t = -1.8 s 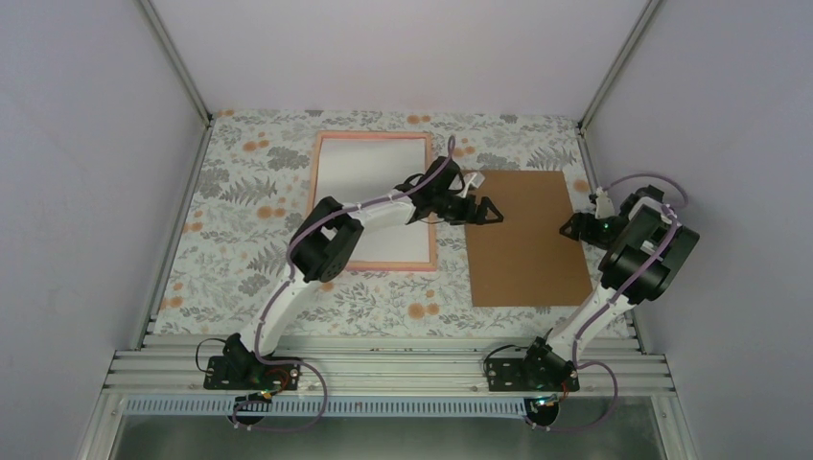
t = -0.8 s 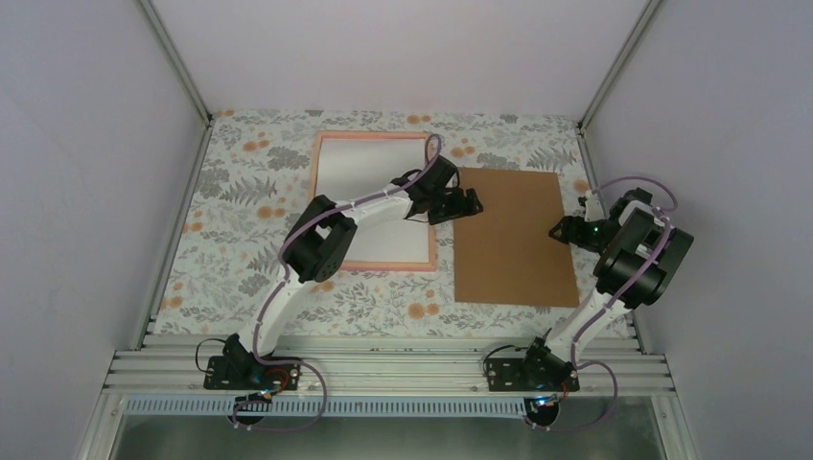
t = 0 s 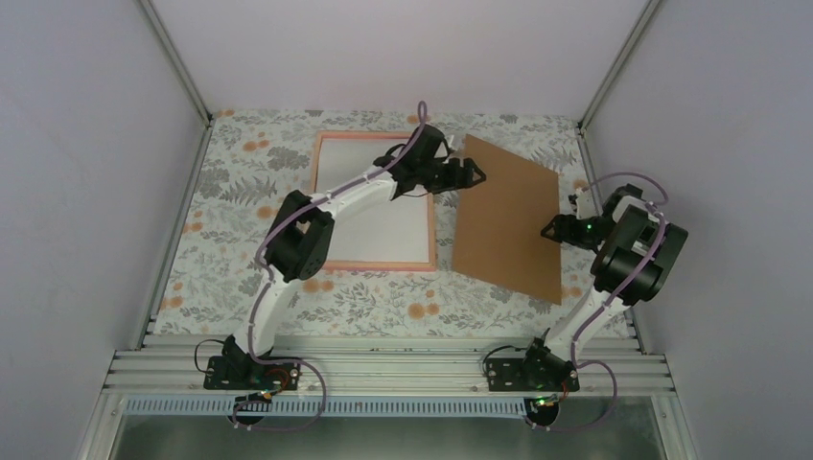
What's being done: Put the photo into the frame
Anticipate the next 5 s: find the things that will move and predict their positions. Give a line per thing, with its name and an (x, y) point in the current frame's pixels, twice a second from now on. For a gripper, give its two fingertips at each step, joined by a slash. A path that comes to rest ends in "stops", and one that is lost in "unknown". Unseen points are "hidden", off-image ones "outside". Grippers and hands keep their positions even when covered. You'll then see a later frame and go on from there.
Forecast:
brown backing board: (507, 219) (495, 223) (483, 227) (473, 230) (473, 230) (480, 218) (481, 206) (502, 104) (457, 169) (420, 221) (414, 228)
robot's left gripper: (461, 185)/(486, 180) (417, 203)/(445, 206) (422, 215)/(440, 216) (413, 222)/(432, 221) (420, 228)/(434, 226) (448, 212)/(452, 210) (452, 204)/(453, 204) (459, 126)/(459, 127) (401, 176)/(401, 177) (375, 216)/(375, 216) (372, 224)/(372, 224)
robot's right gripper: (540, 235)/(559, 241) (521, 234)/(536, 241) (519, 234)/(533, 242) (519, 234)/(533, 242) (518, 234)/(531, 242) (517, 234)/(530, 242) (519, 231)/(534, 240) (595, 177)/(623, 185) (600, 123)/(628, 123) (497, 144)/(512, 138) (478, 187)/(479, 192)

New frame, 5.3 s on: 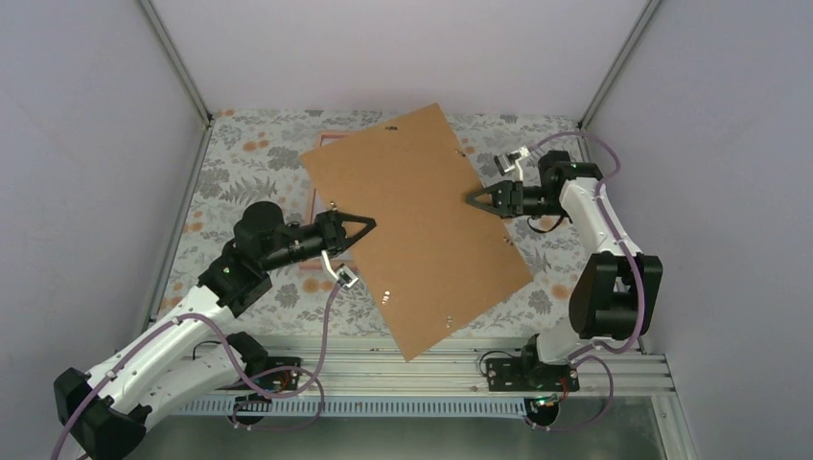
brown backing board: (417, 227) (426, 219) (436, 195) (423, 177) (393, 181) (375, 181) (373, 188) (372, 192) (371, 196) stops
robot's left gripper: (374, 223)/(374, 223) (375, 195)/(362, 214) (343, 166)/(341, 202) (274, 101)/(308, 136) (258, 151)/(293, 158) (260, 169)/(290, 170) (261, 174)/(289, 173) (261, 174)/(290, 173) (262, 176)/(290, 175) (266, 180)/(294, 178) (266, 182)/(294, 179)
robot's right gripper: (467, 199)/(465, 202) (469, 199)/(468, 199) (481, 174)/(481, 175) (464, 156)/(464, 156) (434, 168)/(434, 169) (415, 166)/(415, 167) (409, 177)/(409, 177) (410, 184)/(410, 185) (407, 183)/(407, 184) (395, 184)/(412, 198) (395, 190)/(420, 201)

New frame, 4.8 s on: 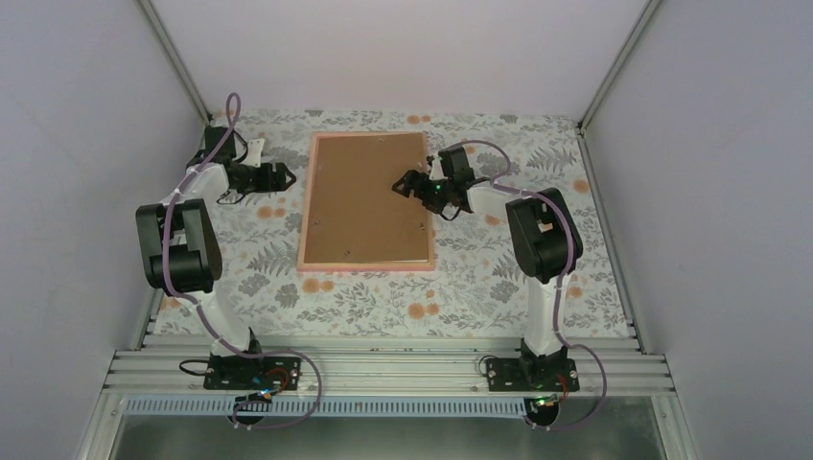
brown backing board: (367, 198) (372, 201) (372, 202) (372, 202) (375, 209) stops
robot's left gripper: (267, 182)/(295, 179) (266, 187)/(294, 184) (273, 189)/(298, 187) (301, 198)/(319, 199) (313, 206)/(327, 210) (315, 208)/(327, 223) (347, 252)/(346, 277) (354, 260)/(351, 283) (357, 270)/(352, 284) (355, 277)/(351, 287) (331, 222)/(335, 238)
robot's right gripper: (394, 187)/(417, 200) (397, 193)/(425, 202) (403, 193)/(428, 194) (392, 208)/(412, 204) (401, 234)/(418, 230) (383, 230)/(390, 223) (379, 258)/(382, 256) stops

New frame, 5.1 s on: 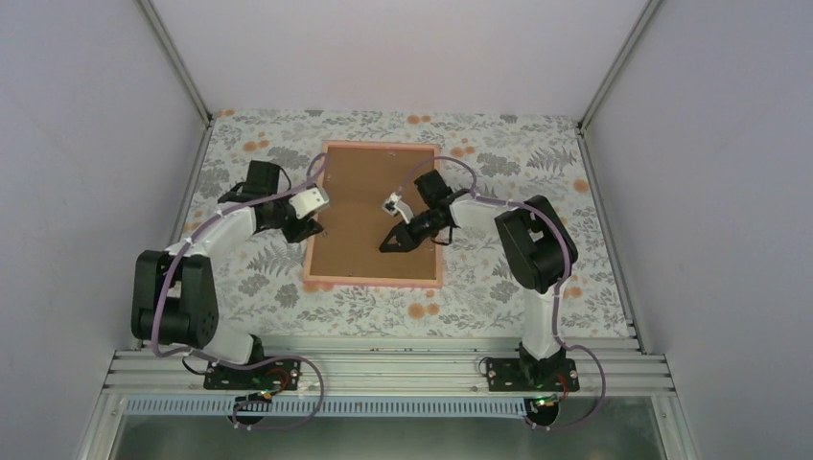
brown backing board: (376, 213) (376, 213) (378, 213) (379, 213) (379, 219) (380, 227) (380, 227) (380, 227) (379, 228) (377, 230) (374, 236)
pink wooden picture frame: (376, 213) (376, 213) (378, 213) (379, 213) (379, 219) (380, 227) (380, 227) (380, 227) (379, 228) (377, 230) (374, 237)
robot's left gripper: (314, 215)/(322, 229) (307, 221)/(322, 233) (313, 223)/(327, 233) (314, 223)/(326, 232) (315, 225)/(323, 231) (315, 219)/(328, 232) (325, 175)/(341, 187) (330, 174)/(346, 184) (331, 179)/(343, 187) (333, 177)/(340, 181) (328, 188)/(336, 192)
robot's right gripper: (380, 249)/(383, 247) (361, 229)/(364, 227) (363, 234)/(365, 232) (364, 236)/(366, 234) (366, 239)/(368, 237) (366, 262)/(368, 259) (367, 236)/(370, 232) (376, 217)/(379, 214) stops

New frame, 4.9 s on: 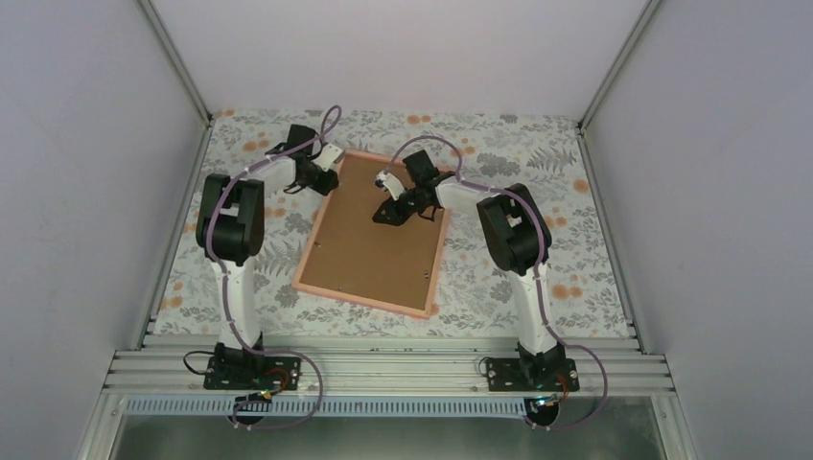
robot's left gripper: (331, 182)/(337, 185) (318, 166)/(343, 187) (362, 200)/(373, 232) (359, 218)/(367, 242) (360, 219)/(367, 242) (360, 218)/(367, 242) (359, 169)/(373, 208) (386, 209)/(381, 250) (422, 262)/(416, 282) (424, 277)/(422, 282) (430, 273)/(430, 275)
robot's right gripper: (376, 219)/(379, 216) (404, 201)/(414, 193) (427, 207)/(443, 194) (431, 218)/(440, 208) (441, 212)/(444, 208) (442, 212)/(444, 206) (432, 181)/(447, 162) (426, 196)/(447, 176) (416, 241)/(423, 238) (417, 255)/(421, 254) (417, 255)/(420, 254)

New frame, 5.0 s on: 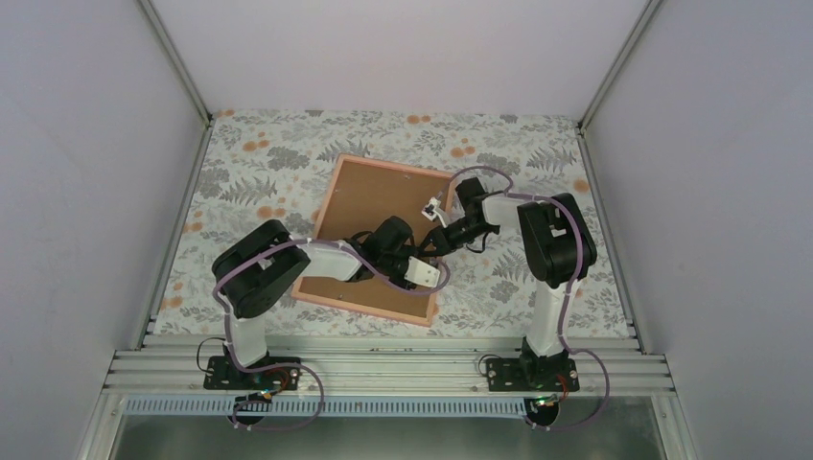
robot's left gripper: (430, 273)/(430, 276) (421, 274)/(421, 276) (430, 278)/(429, 281) (414, 254)/(414, 263) (387, 165)/(394, 184) (391, 156)/(399, 177) (398, 158)/(404, 180) (408, 160)/(411, 178) (409, 165)/(411, 173) (406, 151)/(410, 166) (405, 159)/(412, 175)
robot's right gripper: (417, 255)/(420, 254) (416, 255)/(419, 255) (416, 255)/(419, 255) (416, 254)/(419, 253) (417, 198)/(422, 195) stops

